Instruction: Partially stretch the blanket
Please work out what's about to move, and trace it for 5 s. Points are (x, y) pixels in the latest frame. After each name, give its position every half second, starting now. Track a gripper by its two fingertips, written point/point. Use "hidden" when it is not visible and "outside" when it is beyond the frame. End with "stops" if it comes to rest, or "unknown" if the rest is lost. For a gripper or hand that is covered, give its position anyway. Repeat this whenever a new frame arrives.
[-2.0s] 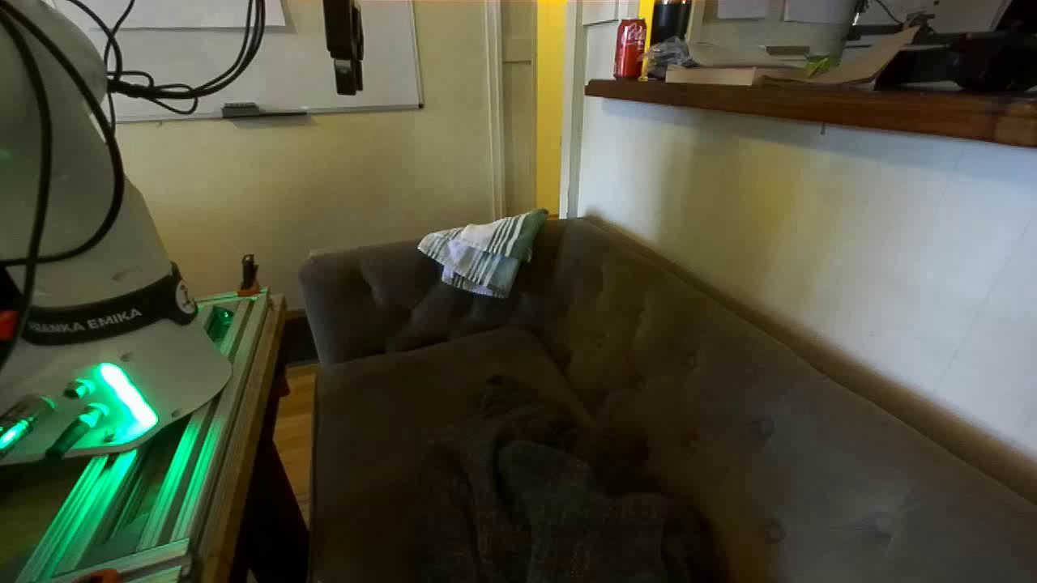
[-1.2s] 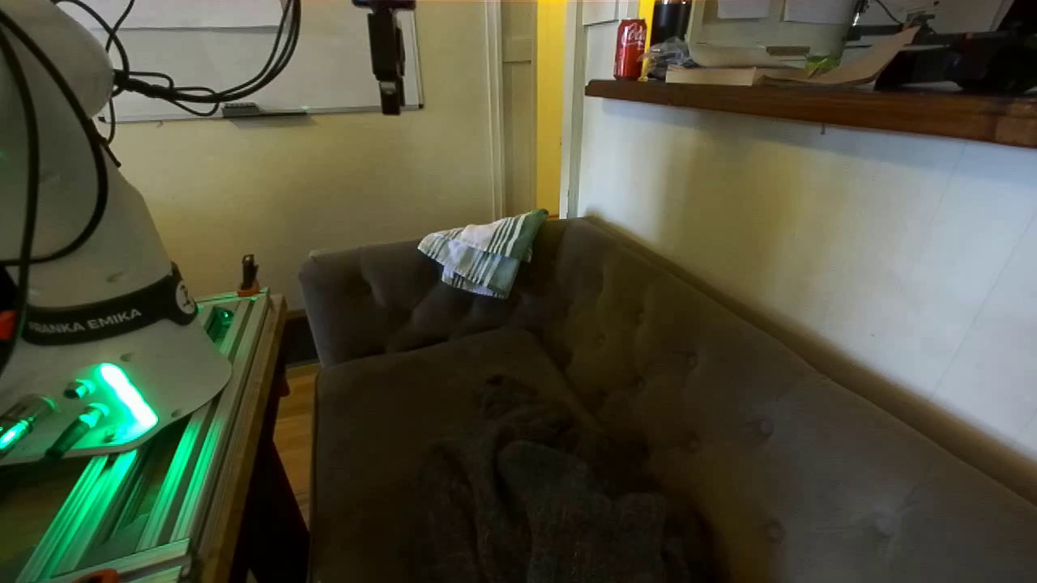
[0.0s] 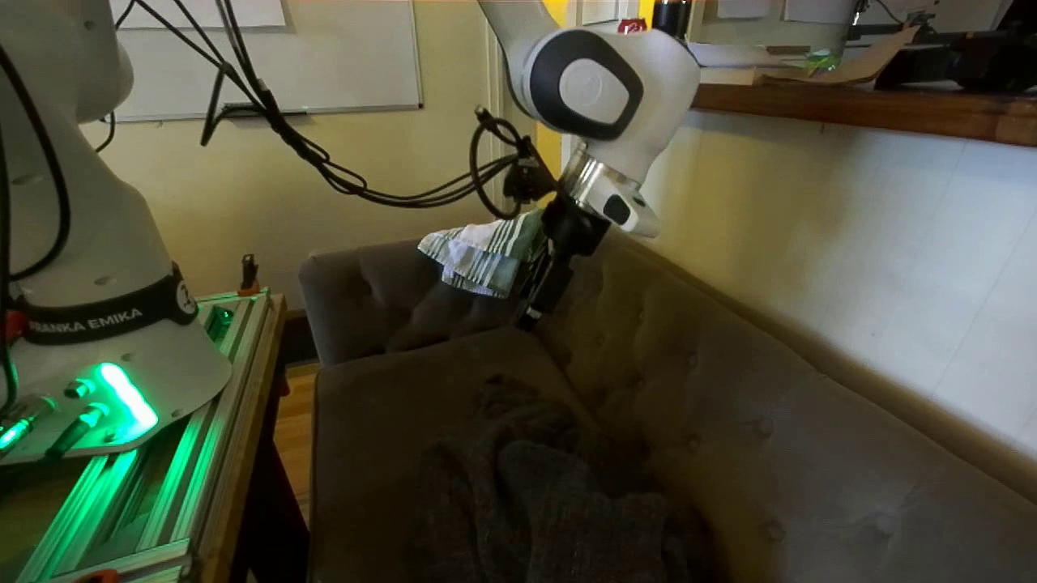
gripper: (524, 328)/(526, 301) (516, 331)/(521, 303) (517, 379)/(524, 343) (475, 434)/(486, 396) (472, 435)/(473, 399) (478, 422)/(462, 393) (496, 416)/(475, 387) (501, 415)/(478, 385) (522, 422)/(498, 397) (528, 443)/(507, 426) (522, 453)/(514, 446)

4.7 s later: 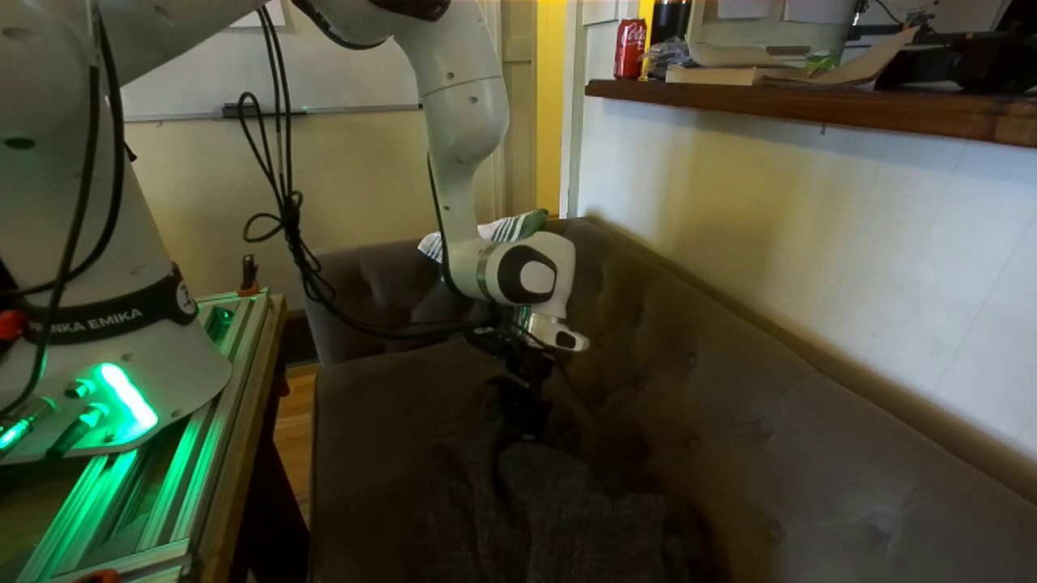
dark grey blanket: (548, 502) (545, 501) (543, 500) (523, 475) (501, 445) (489, 430) stops
gripper: (523, 452)/(509, 440) (521, 450)/(518, 448) (500, 421)/(498, 419) (461, 328)/(459, 327) (413, 267)/(411, 266) (446, 276)/(426, 270) (535, 346)/(498, 331) (604, 428)/(568, 400) (565, 487)/(551, 451) (513, 480)/(518, 455) (510, 464)/(515, 452)

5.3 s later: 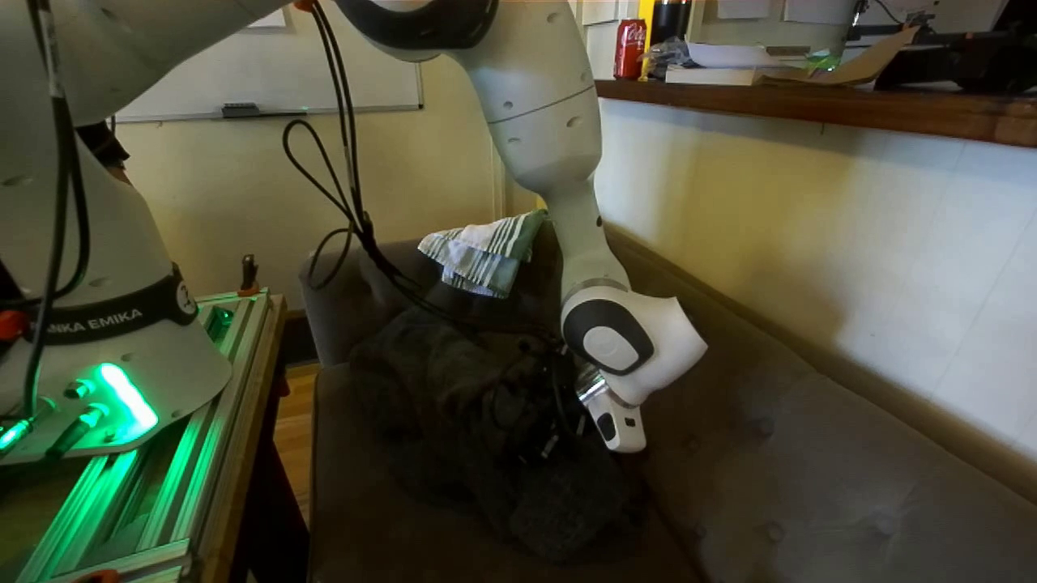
dark grey blanket: (489, 431) (514, 453) (532, 473) (538, 481) stops
gripper: (514, 464)/(518, 455) (605, 509)/(608, 504) outside outside outside/(667, 569) (579, 493)/(619, 467) (585, 449)/(619, 422) (627, 451)/(652, 416) (679, 459)/(687, 422) (665, 496)/(664, 467) (637, 511)/(635, 490)

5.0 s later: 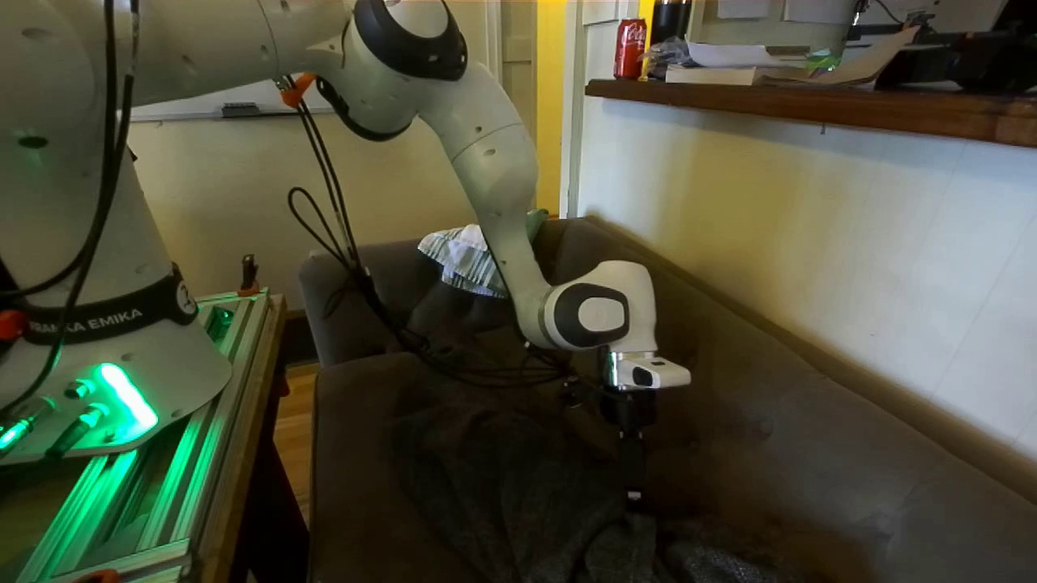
gripper: (637, 511)/(635, 490) (630, 514)/(630, 506) (653, 517)/(653, 516) outside outside outside (477, 497)/(502, 492) (495, 419)/(523, 410) (565, 425)/(593, 405) (620, 469)/(646, 438) (651, 491)/(672, 458)

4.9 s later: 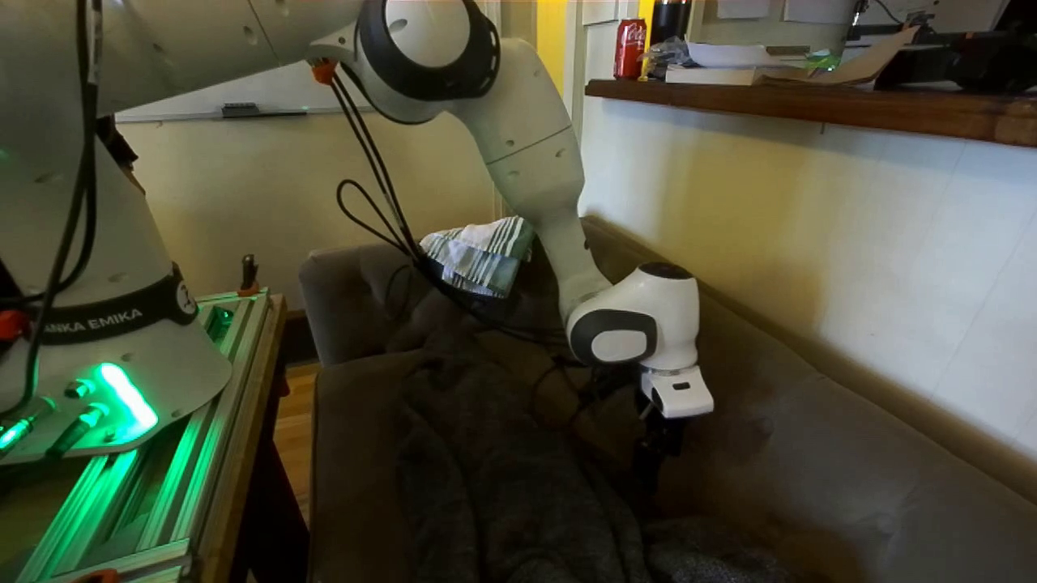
dark grey blanket: (527, 486) (527, 486) (527, 486) (527, 486) (535, 483) (549, 476) (562, 467) (574, 458) (585, 450) (596, 442) (605, 434)
gripper: (651, 488)/(672, 454) (620, 516)/(639, 491) (600, 524)/(613, 509) (600, 517)/(603, 513) (608, 474)/(609, 472) (620, 406)/(621, 404) (617, 360)/(618, 357) (618, 350)/(619, 347) (639, 299)/(641, 296) (683, 264)/(685, 261) (699, 254)/(707, 234)

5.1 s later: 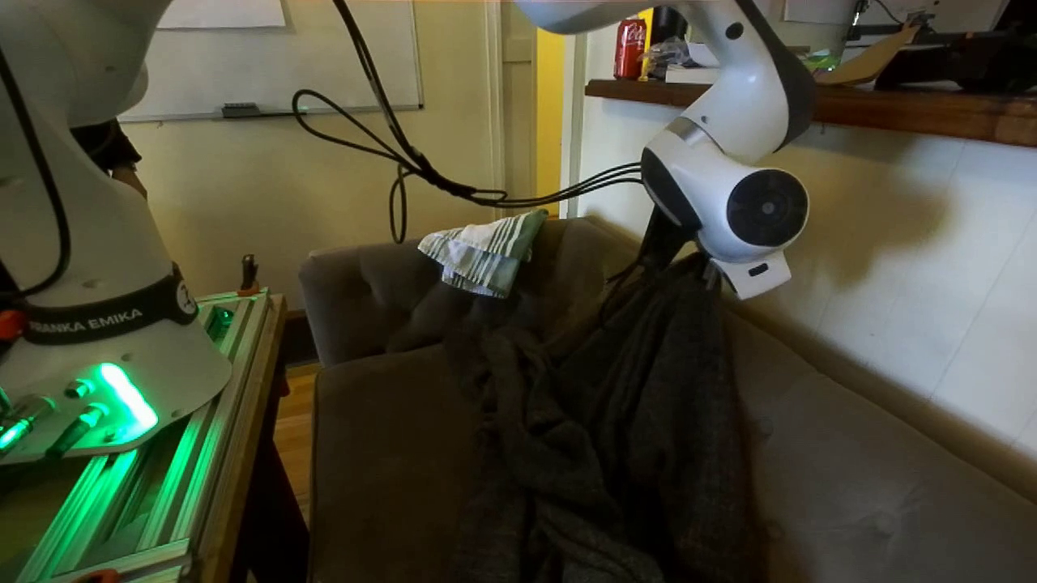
dark grey blanket: (606, 432) (592, 458) (583, 475) stops
gripper: (702, 259)/(710, 234) (736, 325)/(749, 273) (709, 431)/(727, 377) (592, 476)/(616, 429) (598, 479)/(622, 431) (546, 541)/(579, 484) (484, 488)/(514, 433) (496, 472)/(521, 418) (513, 449)/(541, 401) (500, 457)/(526, 411) (511, 442)/(528, 408)

